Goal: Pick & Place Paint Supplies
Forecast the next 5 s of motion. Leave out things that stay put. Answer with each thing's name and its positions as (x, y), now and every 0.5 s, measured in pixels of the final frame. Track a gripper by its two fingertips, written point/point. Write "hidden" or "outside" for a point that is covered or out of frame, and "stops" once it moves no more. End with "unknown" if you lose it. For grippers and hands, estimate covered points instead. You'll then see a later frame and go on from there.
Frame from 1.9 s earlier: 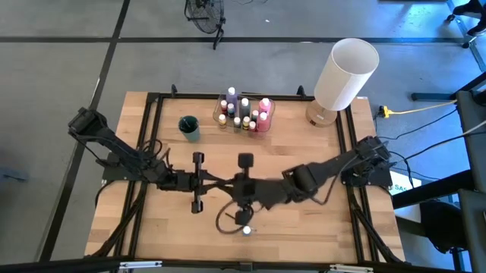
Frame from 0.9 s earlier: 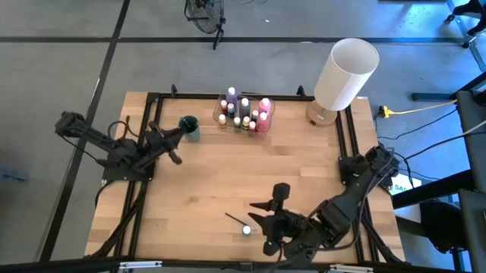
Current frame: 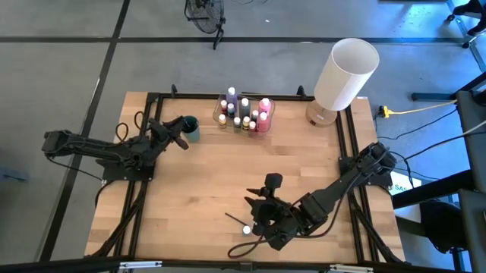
robot's left gripper: (184, 117)/(185, 117) (184, 115)/(187, 117) (192, 122)/(194, 126) (197, 138)/(197, 144) (202, 145)/(202, 150) (204, 147)/(205, 152) (205, 149)/(205, 154) (204, 145)/(205, 150) (205, 148)/(205, 153) (206, 153)/(205, 158) (203, 167)/(202, 173)
robot's right gripper: (246, 196)/(247, 189) (246, 197)/(248, 190) (246, 200)/(247, 193) (245, 220)/(245, 212) (248, 232)/(250, 216) (248, 237)/(250, 219) (246, 234)/(249, 218) (245, 236)/(247, 219) (243, 231)/(246, 217) (242, 228)/(243, 222) (232, 227)/(232, 220)

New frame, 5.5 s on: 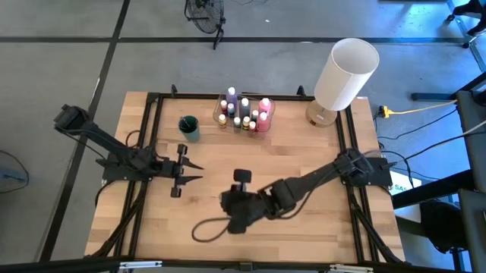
blue paint bottle with white cap: hidden hidden hidden hidden hidden (208, 184) (199, 183) stops
robot's left gripper: (205, 170)/(204, 177) (214, 173)/(211, 188) (223, 176)/(220, 191) (225, 179)/(223, 190) (225, 179)/(224, 186) (221, 177)/(220, 185) (207, 181)/(205, 190) (206, 184)/(204, 193) (208, 185)/(206, 194) stops
robot's right gripper: (221, 201)/(222, 193) (216, 187)/(217, 180) (214, 184)/(215, 177) (214, 186)/(215, 179) (216, 184)/(219, 171) (239, 192)/(246, 175) (227, 191)/(236, 174) (209, 195)/(215, 175) (203, 194)/(207, 174) (203, 191)/(206, 177) (204, 188)/(206, 180)

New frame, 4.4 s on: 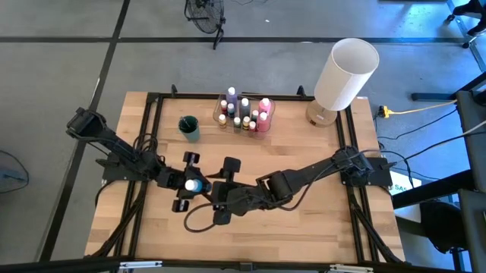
blue paint bottle with white cap: (198, 186) (199, 186) (200, 186) (202, 185) (203, 185) (203, 183) (204, 184) (205, 183) (205, 183) (206, 182) (207, 177)
robot's left gripper: (209, 184)/(207, 193) (210, 183)/(208, 193) (206, 180)/(203, 197) (202, 177)/(199, 194) (205, 179)/(203, 192) (201, 175)/(200, 188) (209, 175)/(208, 189) (203, 171)/(200, 185) (205, 173)/(202, 186) (204, 174)/(203, 184) (204, 171)/(204, 178)
robot's right gripper: (203, 192)/(206, 176) (204, 188)/(206, 180) (207, 189)/(209, 180) (208, 189)/(210, 180) (208, 189)/(210, 180) (210, 189)/(211, 180) (210, 188)/(212, 180) (210, 188)/(212, 179) (211, 188)/(213, 180) (211, 189)/(213, 179) (225, 188)/(229, 174)

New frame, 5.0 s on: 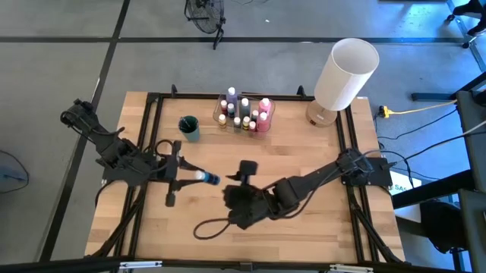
blue paint bottle with white cap: (207, 177) (213, 137) (227, 121) (229, 111) (229, 112) (230, 112) (231, 114) (232, 115) stops
robot's left gripper: (204, 171)/(204, 178) (211, 130)/(213, 136) (227, 114)/(229, 119) (228, 104)/(231, 109) (230, 106)/(233, 111) (229, 104)/(232, 108) (232, 110)/(235, 114) (231, 109)/(235, 114) (229, 101)/(233, 106) (225, 135)/(226, 141) (212, 165)/(212, 172)
robot's right gripper: (225, 188)/(229, 174) (250, 187)/(256, 175) (255, 193)/(261, 181) (256, 197)/(262, 184) (257, 197)/(263, 185) (258, 197)/(264, 185) (258, 197)/(264, 185) (258, 197)/(264, 185) (258, 197)/(264, 185) (262, 215)/(266, 202) (275, 227)/(277, 214)

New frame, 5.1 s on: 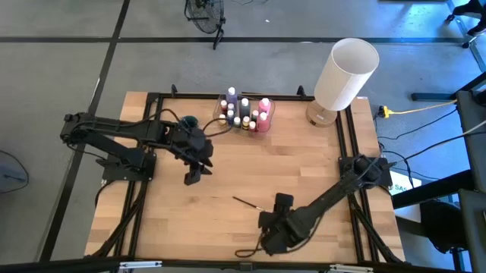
robot's left gripper: (212, 167)/(212, 174) (207, 182)/(206, 189) (202, 177)/(201, 185) (199, 169)/(199, 177) (200, 169)/(199, 177) (200, 169)/(199, 177) (200, 169)/(199, 177) (200, 169)/(199, 177) (199, 169)/(199, 177) (196, 176)/(195, 184) (192, 180)/(191, 189)
robot's right gripper: (272, 225)/(274, 213) (268, 221)/(269, 210) (267, 215)/(269, 205) (261, 211)/(264, 200) (261, 211)/(264, 201) (264, 213)/(266, 205) (265, 216)/(267, 208) (267, 218)/(269, 210) (267, 216)/(269, 210) stops

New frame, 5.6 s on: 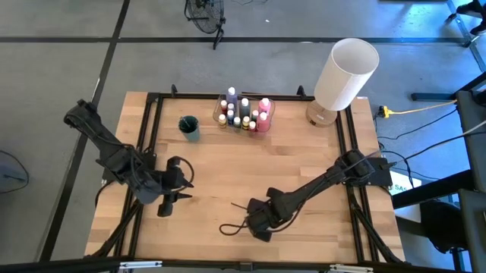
thin black paintbrush: (247, 209) (241, 202) (231, 193) (228, 188) (226, 187) (226, 187) (226, 187) (220, 180) (213, 171) (198, 139) (188, 135)
robot's left gripper: (194, 188)/(193, 196) (201, 193)/(198, 201) (212, 184)/(211, 190) (212, 182)/(211, 188) (214, 178)/(212, 184) (215, 176)/(213, 181) (215, 175)/(214, 179) (214, 180)/(214, 180) (209, 171)/(209, 171) (191, 137)/(191, 137) (188, 138)/(188, 138)
robot's right gripper: (264, 214)/(264, 214) (259, 209)/(259, 209) (247, 199)/(247, 199) (241, 192)/(241, 192) (239, 192)/(239, 192) (238, 192)/(238, 192) (238, 192)/(238, 192) (239, 193)/(239, 192) (249, 191)/(251, 184) (267, 179)/(271, 171) (263, 175)/(267, 168)

